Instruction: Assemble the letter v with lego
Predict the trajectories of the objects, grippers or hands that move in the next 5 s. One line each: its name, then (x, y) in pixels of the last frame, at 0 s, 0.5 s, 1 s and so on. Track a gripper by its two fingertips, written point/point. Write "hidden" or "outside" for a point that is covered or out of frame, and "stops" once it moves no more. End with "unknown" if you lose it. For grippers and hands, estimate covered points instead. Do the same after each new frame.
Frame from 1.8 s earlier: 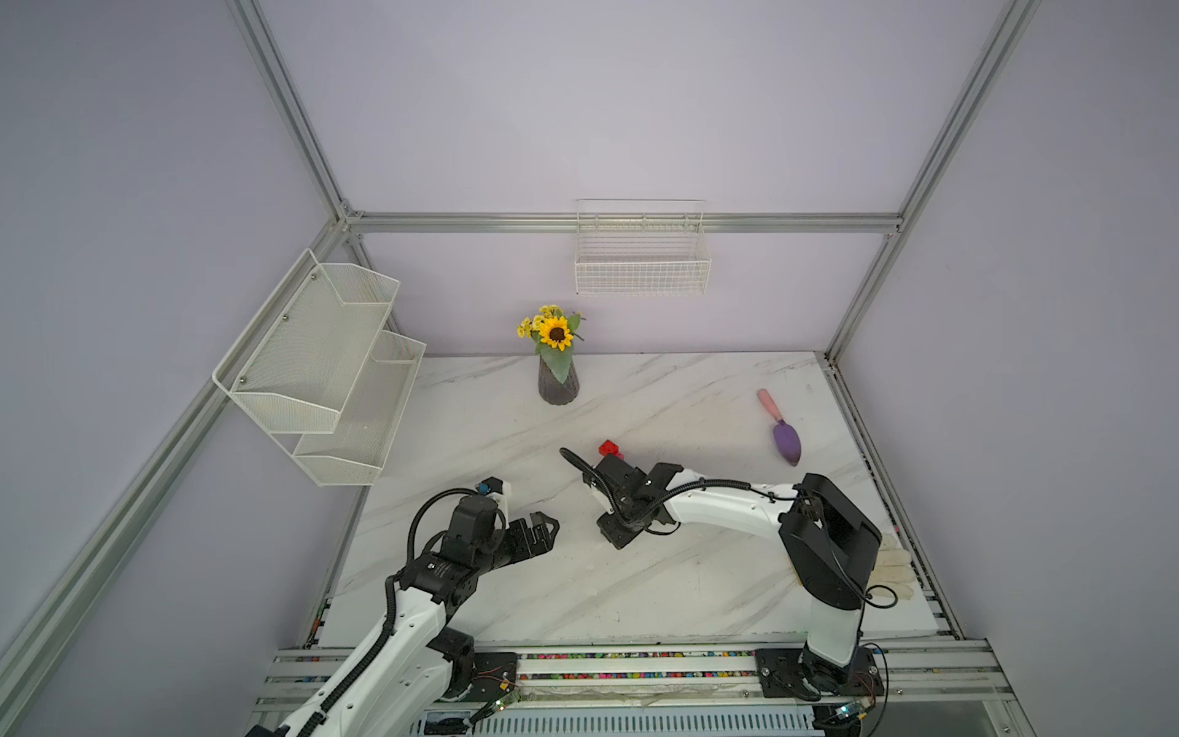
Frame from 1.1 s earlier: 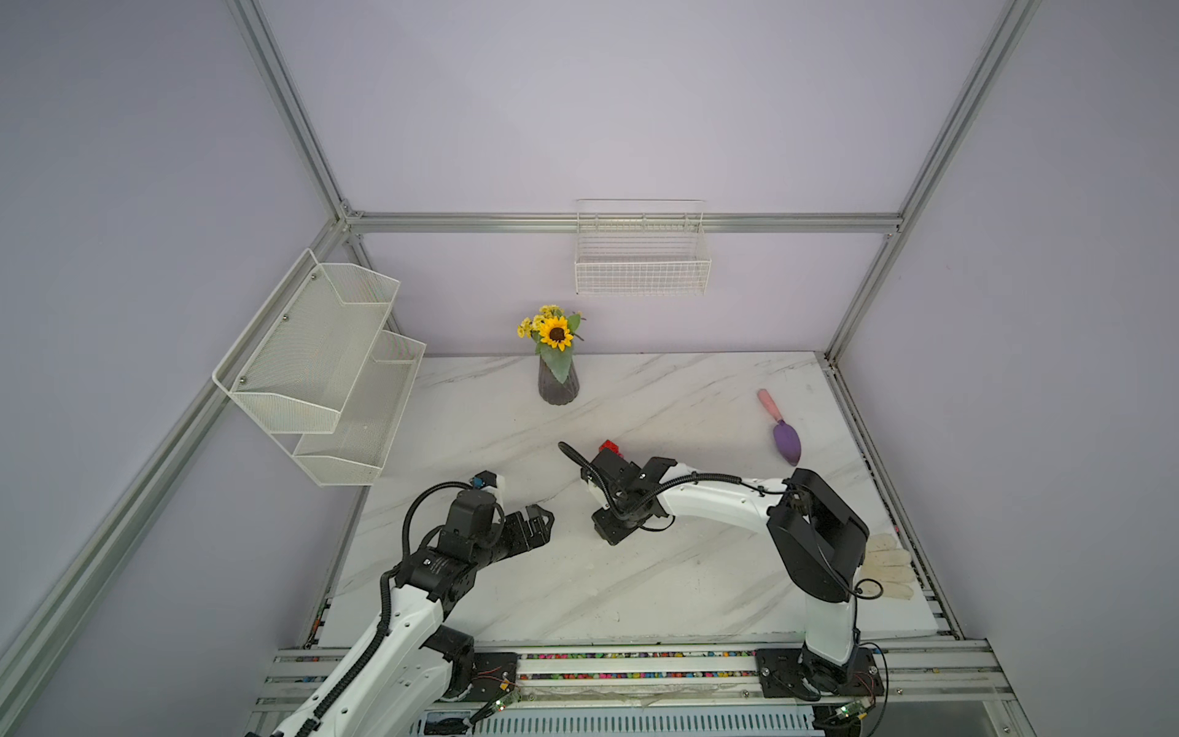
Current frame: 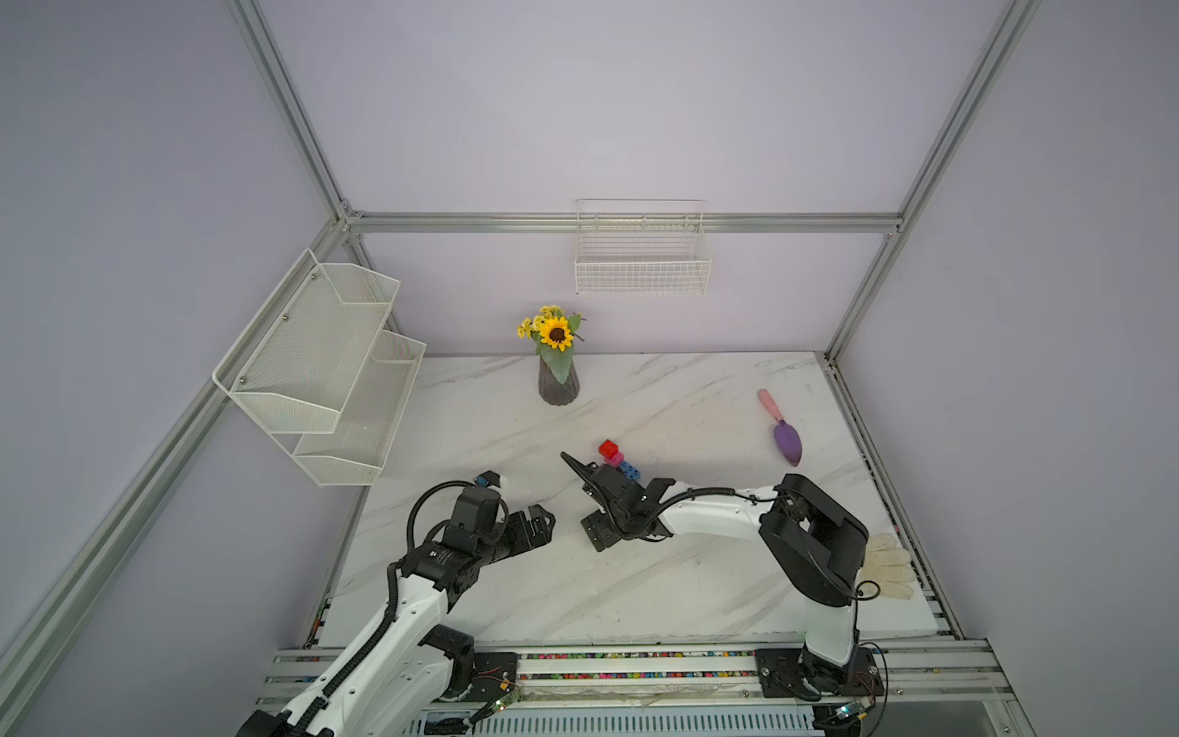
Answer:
left gripper: (554, 518)/(549, 538) (553, 518)/(549, 538) (554, 518)/(550, 538) (558, 515)/(553, 535) (569, 505)/(562, 524) (582, 492)/(572, 510) stops
right gripper: (582, 523)/(599, 551) (585, 526)/(602, 553) (588, 528)/(605, 555) (602, 523)/(618, 550) (633, 480)/(646, 506) (628, 467)/(642, 489) (626, 469)/(641, 491) (626, 471)/(641, 493) (625, 470)/(640, 493) (621, 470)/(636, 492) (614, 471)/(628, 493)

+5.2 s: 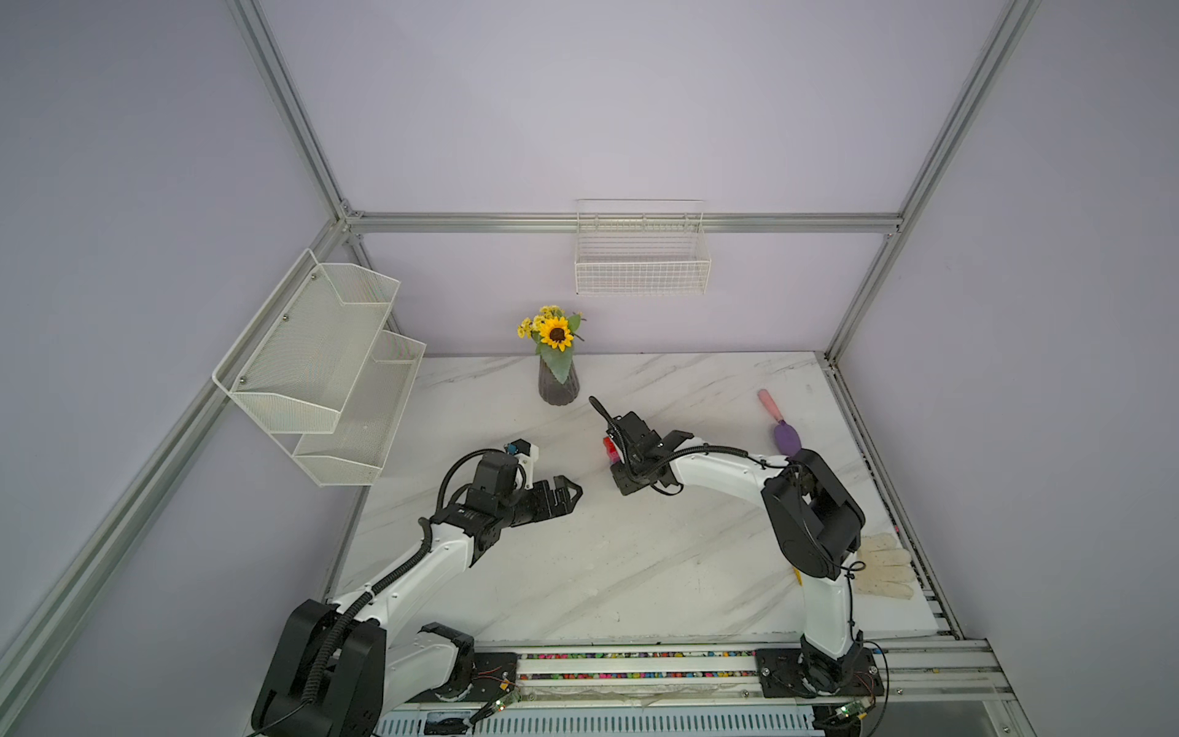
red, pink and blue lego piece: (615, 457) (608, 457) (591, 459) (588, 459) (588, 459) (589, 459) (589, 461) hidden hidden hidden hidden
left gripper: (582, 488)/(571, 509) (580, 488)/(569, 509) (575, 488)/(566, 510) (571, 489)/(563, 511) (564, 492)/(560, 512) (563, 492)/(562, 512) (562, 490)/(560, 510) (561, 489)/(559, 510) stops
right gripper: (612, 472)/(625, 494) (606, 470)/(619, 492) (596, 470)/(610, 492) (591, 470)/(606, 492) (585, 468)/(604, 490) (584, 467)/(601, 489) (583, 470)/(599, 492) (579, 470)/(594, 493) (575, 470)/(588, 493) (573, 470)/(585, 494) (584, 473)/(593, 492)

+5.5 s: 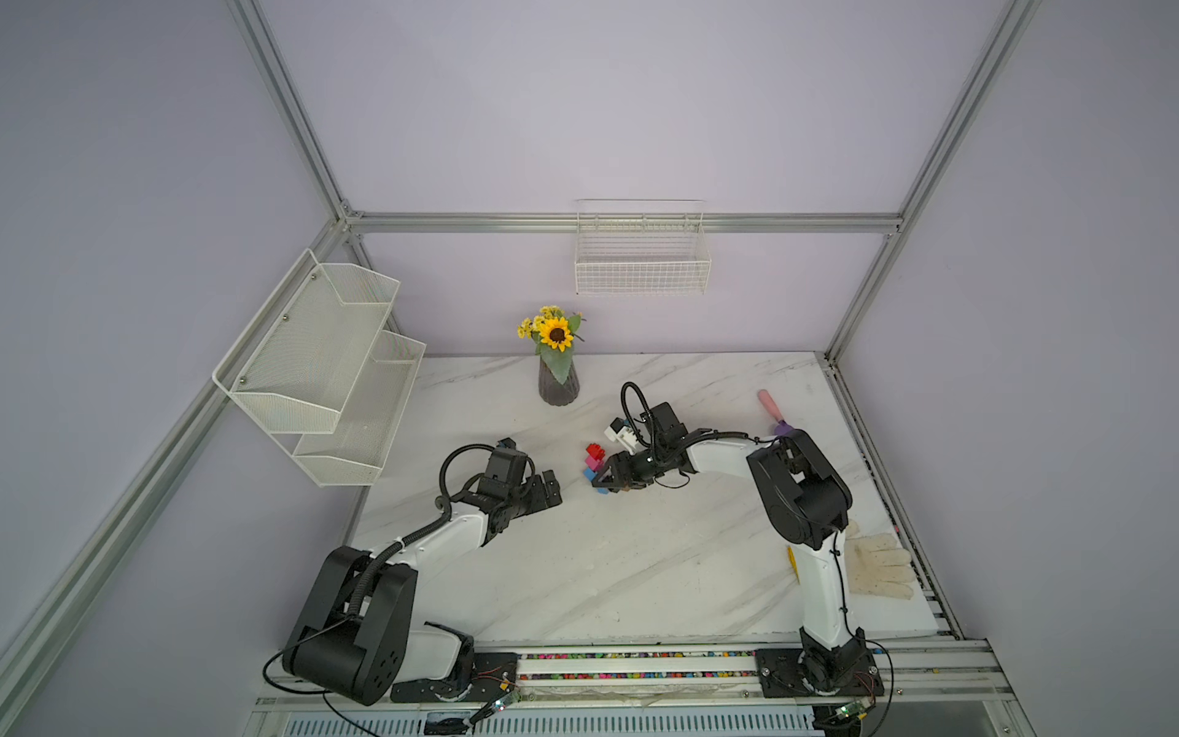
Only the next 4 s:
left gripper: (554, 475)/(560, 499) (567, 475)/(572, 501) (599, 468)/(600, 494) (626, 460)/(627, 486) (640, 473)/(638, 500) (642, 499)/(637, 528) (575, 500)/(584, 519) (466, 483)/(498, 481) (443, 463)/(486, 457)
right gripper: (597, 475)/(602, 490) (618, 458)/(624, 481) (659, 450)/(660, 477) (690, 447)/(690, 477) (705, 448)/(703, 479) (724, 450)/(720, 480) (736, 450)/(744, 469) (740, 448)/(767, 448) (742, 446)/(772, 442)

